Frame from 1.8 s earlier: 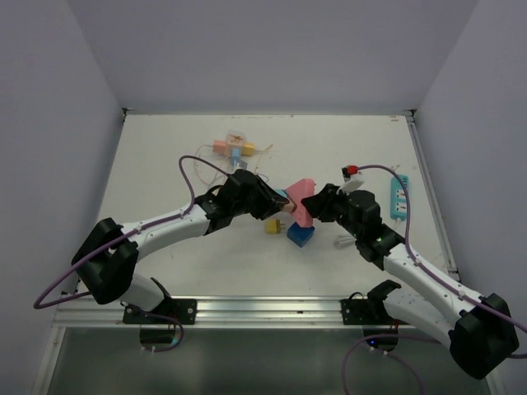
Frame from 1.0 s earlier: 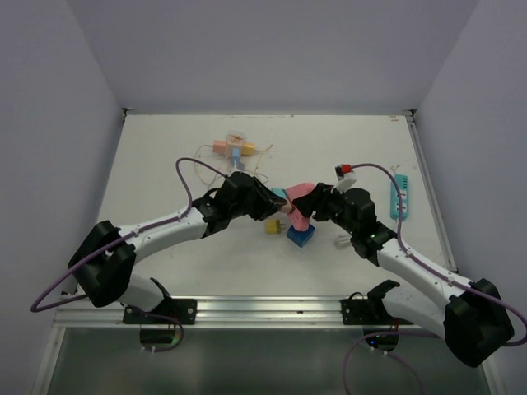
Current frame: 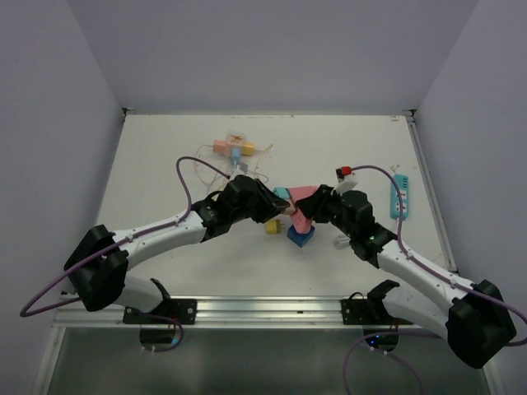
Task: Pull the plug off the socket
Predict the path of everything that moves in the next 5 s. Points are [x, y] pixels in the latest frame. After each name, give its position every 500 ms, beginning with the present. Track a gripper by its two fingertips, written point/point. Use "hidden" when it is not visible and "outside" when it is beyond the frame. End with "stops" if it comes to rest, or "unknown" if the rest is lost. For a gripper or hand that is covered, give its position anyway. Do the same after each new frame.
pink triangular power strip: [303, 207] [319, 212] [319, 209] [314, 207] [312, 207] [308, 208] [306, 209] [305, 209] [306, 209] [316, 211] [319, 211]
brown plug adapter: [287, 208] [284, 199] [256, 213] [256, 232] stops
teal plug adapter: [282, 194] [305, 200] [302, 196] [294, 195] [291, 196] [286, 199] [283, 201] [283, 201] [282, 199] [273, 196] [255, 204]
robot's left gripper: [282, 208]/[287, 203] [277, 202]/[282, 197] [251, 213]/[256, 209] [252, 232]/[258, 230] [249, 230]/[269, 224] [252, 207]/[271, 197] [267, 201]/[285, 188] [279, 203]/[288, 197] [280, 203]/[286, 198] [271, 201]/[276, 196] [245, 207]/[251, 203]
robot's right gripper: [299, 201]/[305, 202] [316, 207]/[324, 209] [316, 204]/[323, 205] [309, 201]/[317, 202] [308, 203]/[315, 203] [303, 205]/[310, 204] [300, 205]/[307, 204] [299, 205]/[306, 204] [300, 205]/[307, 204] [310, 203]/[317, 203] [318, 206]/[325, 207]

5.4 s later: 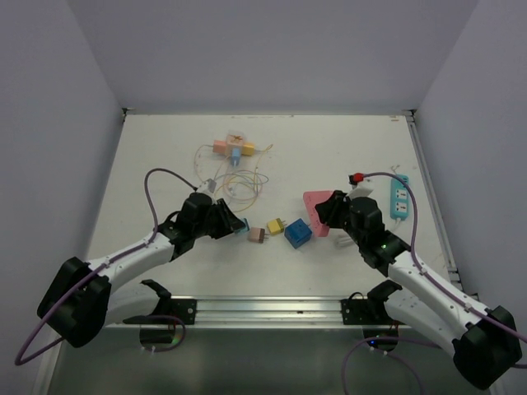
pink triangular power strip: [319, 211] [319, 211] [321, 208] [339, 193] [357, 178] [367, 166] [365, 170] stops
teal plug adapter: [240, 226] [242, 235] [242, 242] stops
robot's left gripper: [238, 227]/[244, 224] [237, 231]/[247, 227] [229, 233]/[250, 225] [210, 201]/[236, 196] [169, 192]/[200, 189] [157, 193]/[188, 187] [155, 193]/[186, 187] [155, 193]/[186, 186] [163, 194]/[194, 190] [193, 153]/[222, 149] [219, 131]/[244, 134]
robot's right gripper: [317, 205]/[325, 206] [318, 206]/[325, 206] [319, 204]/[327, 204] [348, 185]/[356, 189] [368, 171]/[373, 177] [369, 160]/[373, 166] [362, 160]/[372, 176] [366, 163]/[380, 183] [360, 159]/[378, 177] [325, 168]/[348, 177] [316, 188]/[339, 192]

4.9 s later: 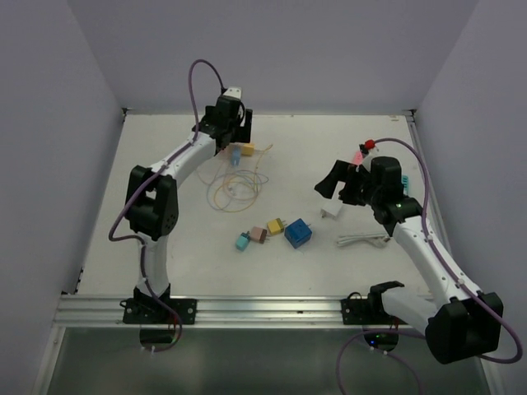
pale pink cube socket: [236, 143] [234, 146] [241, 156] [246, 162] [246, 161] [246, 161] [246, 160] [232, 172] [221, 185] [217, 187] [215, 187]
salmon charger with cable: hidden [221, 156] [230, 165] [237, 172] [237, 173] [237, 173] [239, 173] [226, 187] [215, 199] [212, 201] [210, 201]
light blue charger with cable: [236, 156] [238, 158] [250, 166] [258, 172] [259, 172] [259, 172] [260, 171] [247, 183] [236, 194] [232, 195] [231, 192]
yellow-orange charger with cable: [248, 149] [247, 147] [253, 153] [258, 158] [258, 158] [258, 158] [258, 157] [241, 170] [229, 181] [227, 181] [226, 179]
robot's left gripper: [218, 132]/[244, 134] [218, 137]/[242, 141] [229, 155]/[251, 159] [233, 165]/[257, 167] [231, 151]/[255, 156] [236, 157]/[258, 162] [241, 157]/[257, 162] [226, 168]/[243, 171] [212, 182]/[229, 185] stops
robot's right gripper: [316, 187]/[339, 191] [316, 193]/[338, 196] [316, 193]/[338, 196] [316, 196]/[338, 199] [317, 198]/[339, 200] [317, 200]/[340, 202] [317, 200]/[339, 202] [295, 210]/[315, 207] [253, 203]/[270, 194] [235, 198]/[244, 192] [233, 196]/[239, 193]

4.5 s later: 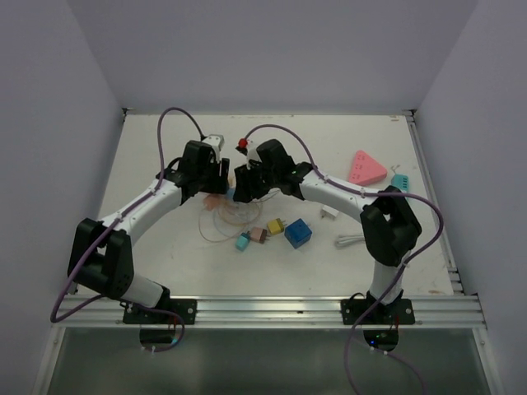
pale pink cube socket: [217, 188] [215, 187] [216, 187] [216, 187] [218, 188] [209, 186] [204, 186] [207, 187] [210, 189] [213, 192] [213, 193]
salmon charger with cable: [212, 202] [210, 201] [212, 200] [212, 200] [214, 201] [206, 198] [201, 198] [204, 198] [207, 200] [209, 203] [209, 205]
light blue charger with cable: [232, 195] [231, 192] [232, 192] [232, 193] [234, 195] [246, 199] [251, 204] [251, 213] stops
robot's left gripper: [209, 183]/[227, 186] [208, 182]/[226, 184] [210, 181]/[227, 183] [209, 182]/[226, 184] [210, 182]/[227, 185] [208, 181]/[225, 183] [191, 180]/[209, 181] [202, 177]/[219, 180] [207, 180]/[224, 183] [211, 183]/[227, 187] [208, 186]/[225, 189]
robot's right gripper: [234, 199]/[243, 193] [233, 195]/[240, 192] [235, 193]/[244, 189] [233, 197]/[239, 195] [236, 200]/[242, 198] [244, 203]/[250, 200] [252, 209]/[258, 207] [250, 214]/[266, 210] [253, 203]/[272, 197] [261, 214]/[280, 208] [264, 220]/[283, 213]

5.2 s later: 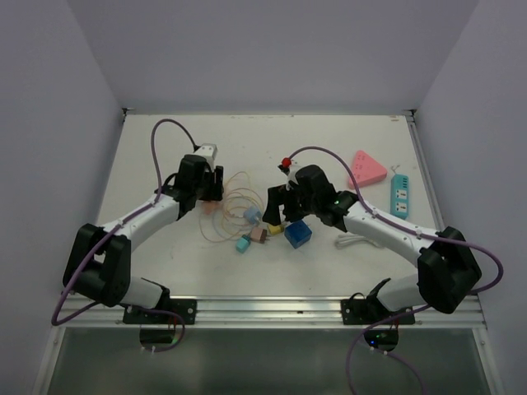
pale pink cube socket: [212, 193] [202, 196] [206, 207] [199, 211] [199, 211] [200, 211] [206, 210] [213, 208] [220, 206] [226, 207] [226, 208]
salmon charger with cable: [208, 205] [202, 210] [207, 222] [203, 229] [203, 229] [204, 229] [208, 227] [214, 225] [220, 223] [225, 224] [226, 225]
yellow-orange charger with cable: [221, 188] hidden hidden [205, 196] hidden hidden hidden hidden [231, 191] [236, 194] [236, 195]
robot's left gripper: [205, 187]/[222, 189] [187, 195]/[205, 191] [191, 202]/[214, 195] [190, 190]/[219, 188] [188, 203]/[215, 205] [197, 207]/[215, 208] [200, 205]/[218, 207] [207, 200]/[224, 203] [216, 196]/[231, 201] [222, 196]/[237, 202] [221, 198]/[236, 204]
robot's right gripper: [264, 218]/[282, 212] [261, 217]/[279, 211] [264, 221]/[282, 215] [264, 221]/[282, 215] [266, 224]/[284, 218] [267, 225]/[284, 219] [266, 225]/[284, 219] [247, 189]/[265, 189] [232, 186]/[250, 192] [228, 191]/[241, 197] [231, 191]/[240, 195]

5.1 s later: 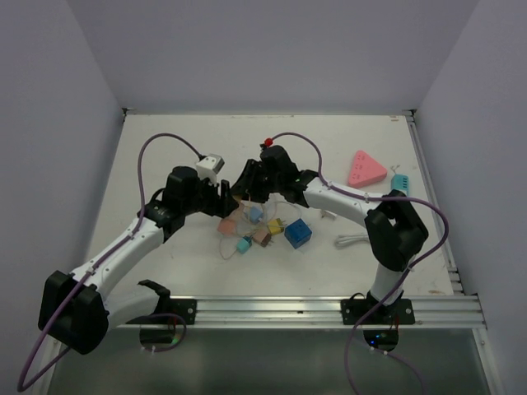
pale pink cube socket: [226, 209] [219, 221] [215, 219] [213, 205] [210, 198] [208, 194] [207, 191] [207, 190] [207, 189] [212, 192] [217, 195]
salmon charger with cable: [227, 226] [219, 238] [215, 235] [216, 221] [214, 214] [213, 209] [215, 206] [218, 203] [221, 200] [225, 203] [229, 207]
yellow-orange charger with cable: [236, 196] [265, 172] [281, 178] [283, 204] [286, 211] [286, 211] [286, 211] hidden hidden hidden hidden
robot's left gripper: [221, 199]/[236, 204] [213, 217]/[229, 221] [207, 210]/[225, 212] [203, 197]/[221, 196] [198, 193]/[216, 190] [195, 188]/[213, 183] [194, 186]/[212, 179] [196, 185]/[213, 177] [196, 184]/[212, 175] [197, 185]/[212, 175] [202, 189]/[217, 179]
robot's right gripper: [232, 191]/[241, 195] [270, 159]/[279, 165] [276, 172]/[286, 177] [273, 208]/[284, 210] [280, 200]/[301, 201] [295, 201]/[318, 199] [238, 208]/[256, 203] [211, 206]/[228, 202] [212, 205]/[221, 202] [217, 207]/[225, 204] [223, 213]/[232, 211]

